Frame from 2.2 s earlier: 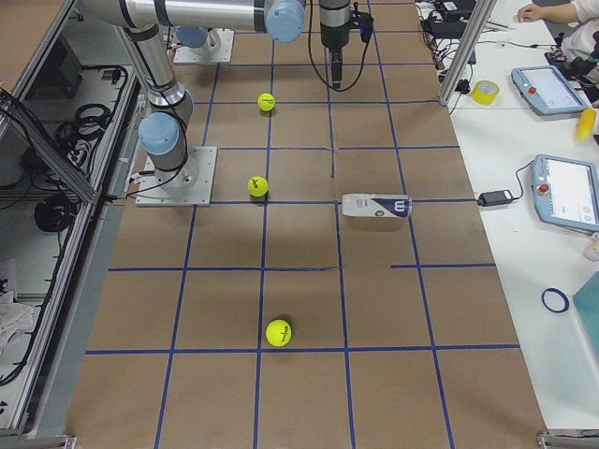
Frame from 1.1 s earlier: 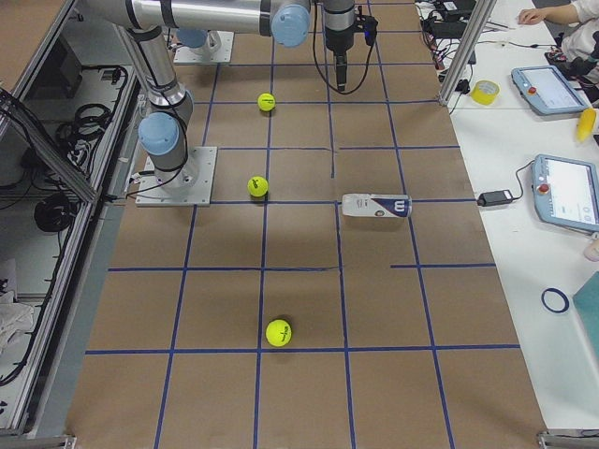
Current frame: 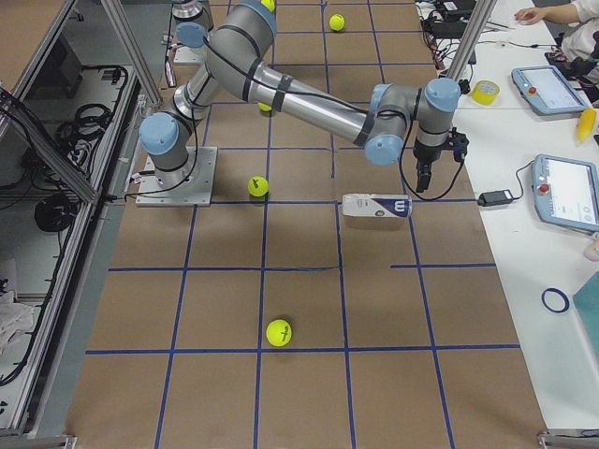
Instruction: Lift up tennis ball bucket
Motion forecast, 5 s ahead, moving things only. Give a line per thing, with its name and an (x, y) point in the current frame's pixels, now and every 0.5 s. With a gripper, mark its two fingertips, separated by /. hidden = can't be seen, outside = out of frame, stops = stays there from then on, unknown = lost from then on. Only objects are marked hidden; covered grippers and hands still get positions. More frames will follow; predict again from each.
white tennis ball can: (376, 206) (376, 206) (376, 205) (375, 203) (374, 200) (369, 184) (352, 129) (339, 89) (335, 81) (331, 82) (329, 83)
robot's right gripper: (420, 171)/(420, 193) (420, 190)/(421, 211) (410, 191)/(412, 213) (403, 195)/(407, 217) (400, 197)/(402, 217) (398, 175)/(401, 192) (376, 106)/(385, 120) (345, 67)/(360, 74) (332, 64)/(349, 64) (323, 64)/(339, 62) (321, 68)/(337, 66)

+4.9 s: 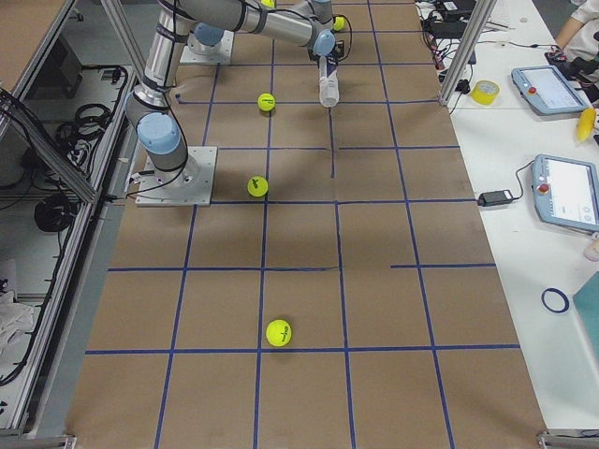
white tennis ball can: (328, 82) (330, 83) (331, 84) (331, 84) (331, 84) (331, 84) (331, 84) (331, 84) (334, 82) (345, 70) (356, 57)
robot's left gripper: outside outside outside outside outside (342, 28)/(347, 27) (340, 48)/(345, 45) (335, 61)/(342, 58) (331, 68)/(337, 65) (334, 68)/(340, 66) (358, 48)/(359, 48)
robot's right gripper: (321, 68)/(337, 66) (321, 67)/(340, 65) (329, 61)/(349, 60) (338, 57)/(361, 63) (328, 55)/(346, 70) (328, 50)/(337, 67) (327, 44)/(334, 63) stops

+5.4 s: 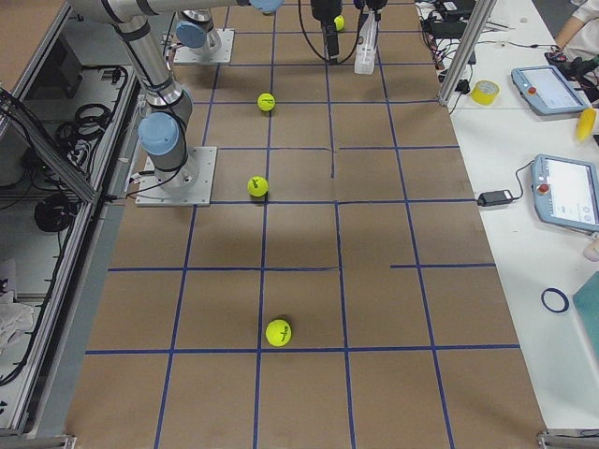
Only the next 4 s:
robot's left gripper: (378, 22)/(379, 22) (372, 25)/(372, 26) (371, 38)/(370, 39) (371, 41)/(371, 43) (370, 37)/(367, 44) (365, 6)/(361, 19) outside outside outside
robot's right gripper: (330, 46)/(334, 64) (330, 47)/(334, 65) (329, 47)/(334, 65) (329, 48)/(333, 66) (329, 48)/(333, 67) (333, 46)/(337, 65) (344, 44)/(349, 63) stops

